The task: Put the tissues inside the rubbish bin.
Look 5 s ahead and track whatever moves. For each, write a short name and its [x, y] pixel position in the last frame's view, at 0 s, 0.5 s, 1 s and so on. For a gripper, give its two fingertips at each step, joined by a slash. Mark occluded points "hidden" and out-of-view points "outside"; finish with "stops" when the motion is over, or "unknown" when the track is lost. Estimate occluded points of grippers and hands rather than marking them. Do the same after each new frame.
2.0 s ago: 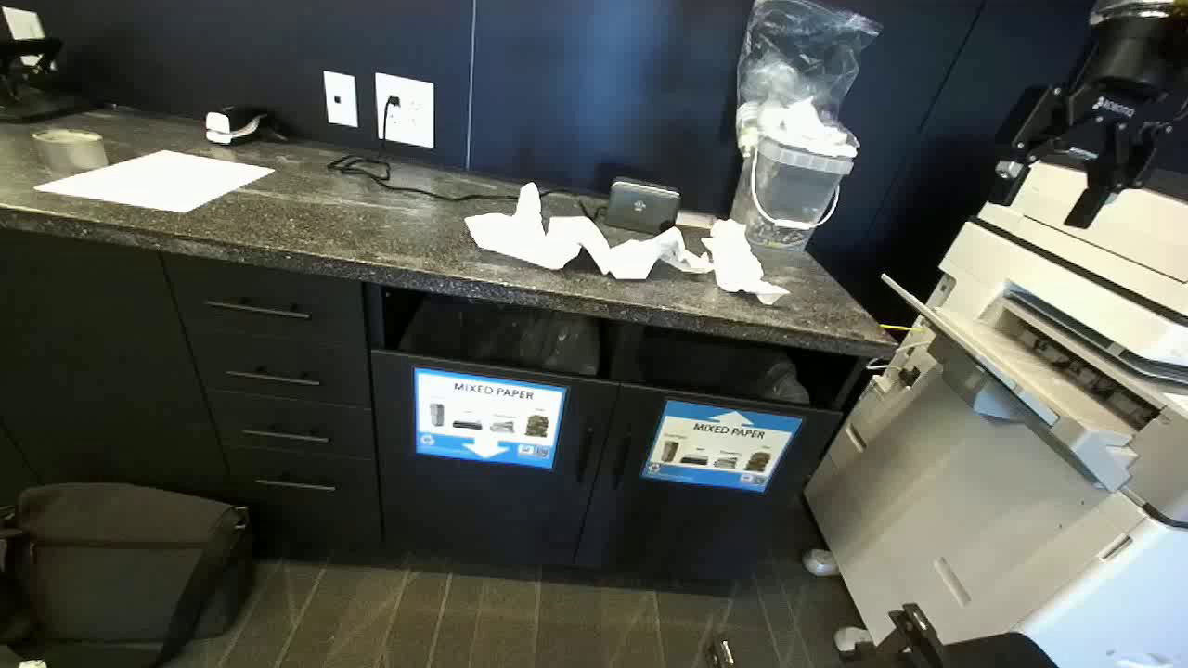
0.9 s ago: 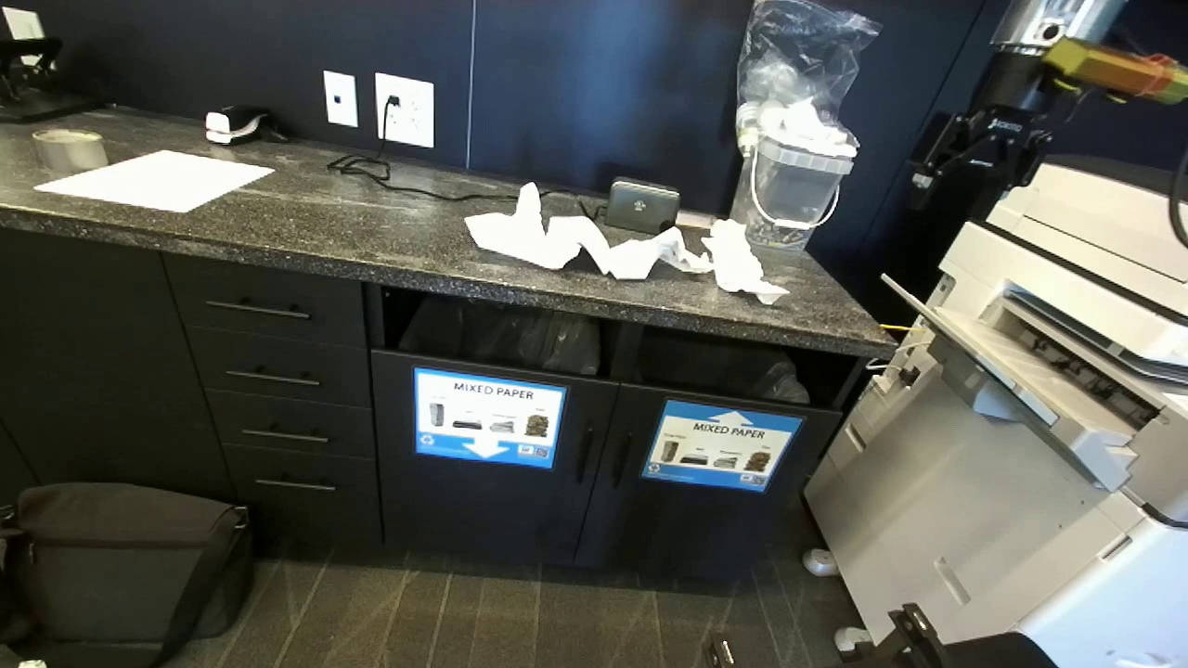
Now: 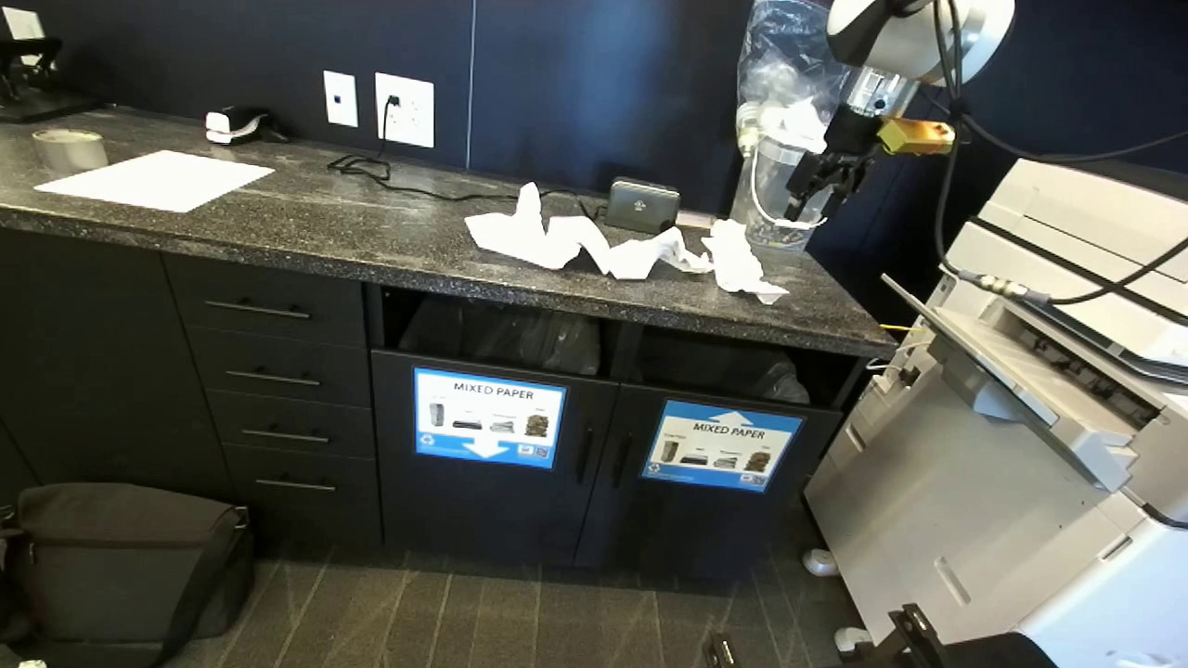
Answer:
gripper: [827, 216]/[793, 220] [783, 224]/[755, 229] [765, 256]/[735, 257] [763, 265]/[730, 262] [763, 270]/[728, 266] [754, 276]/[733, 274] [746, 275]/[742, 275] stops

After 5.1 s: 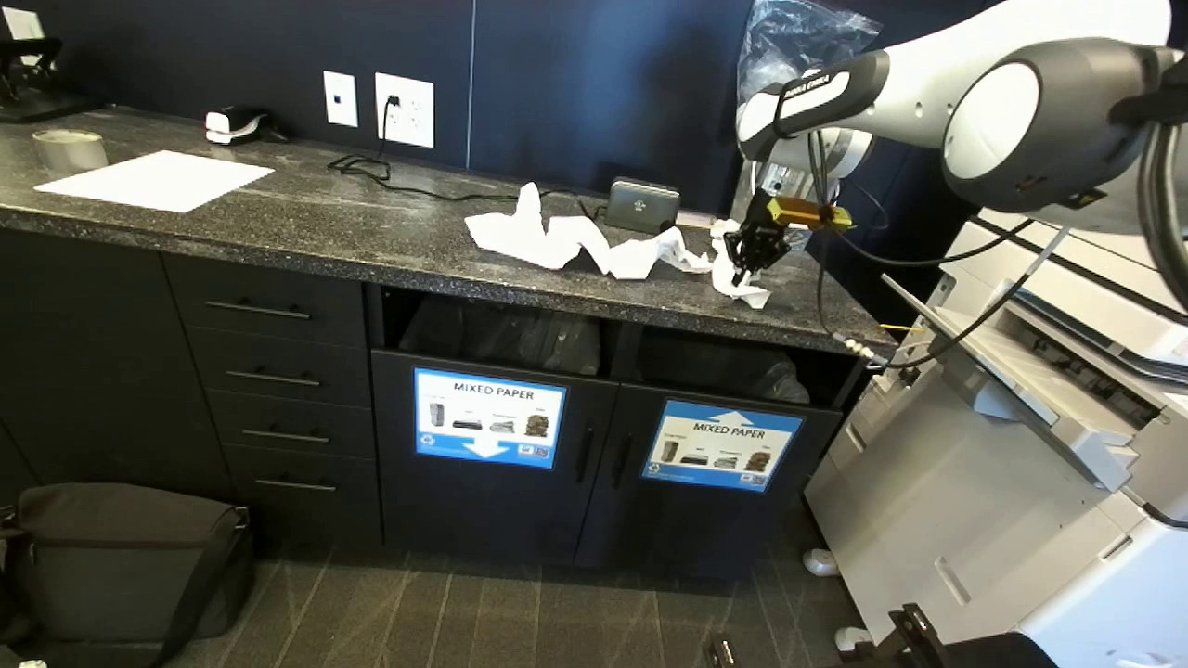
crumpled white tissue: [735, 276] [744, 289] [765, 302] [788, 319] [781, 358] [745, 396] [731, 421] [730, 418] [723, 411] [715, 403] [714, 391]
gripper: [743, 285]/[739, 285] [751, 296]/[746, 296] [775, 307]/[770, 307] [799, 321]/[794, 322] [796, 364]/[791, 365] [752, 405]/[747, 405] [736, 436]/[731, 437] [737, 423]/[732, 424] [726, 421]/[720, 422] [723, 424]/[718, 425] [728, 410]/[723, 411]

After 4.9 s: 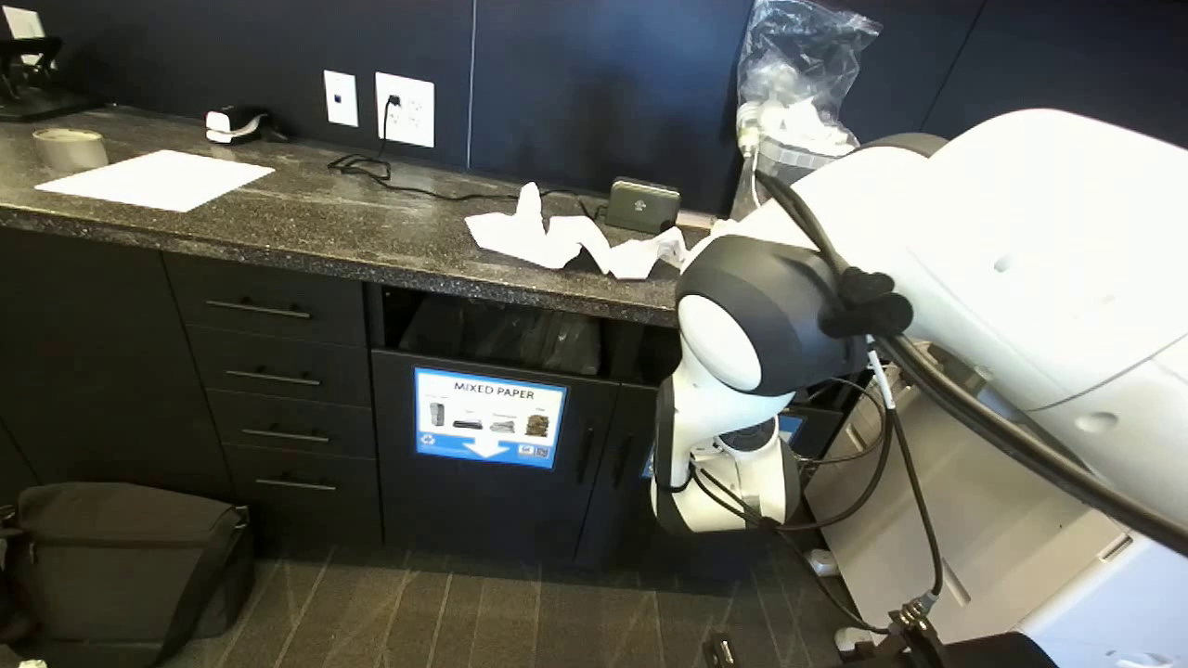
crumpled white tissue: [711, 395] [724, 380] [752, 373] [766, 368] [767, 363] [764, 360] [760, 358] [757, 356] [750, 357] [741, 360] hidden
gripper: [728, 414]/[722, 415] [733, 400]/[727, 402] [750, 388]/[745, 390] [765, 371]/[760, 373] [764, 362]/[759, 365] [756, 357]/[751, 359] [754, 355]/[745, 360] [765, 351]/[736, 367] [765, 355]/[729, 374] [761, 361]/[722, 375] [748, 365]/[707, 375]

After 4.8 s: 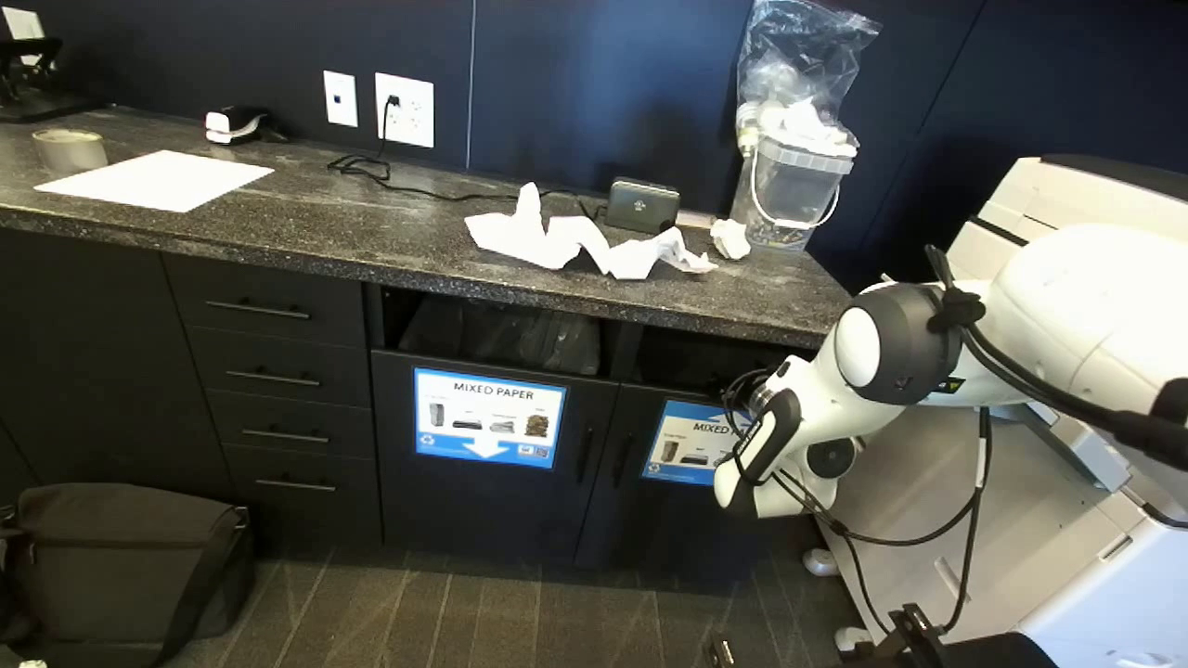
gripper: [753, 365]/[713, 376] [741, 367]/[700, 375] [742, 377]/[699, 381] [742, 384]/[697, 386] [721, 419]/[672, 422] [730, 444]/[679, 448] [778, 397]/[727, 403] [795, 372]/[743, 381] [799, 342]/[747, 350] [840, 345]/[785, 351] [911, 287]/[848, 293]

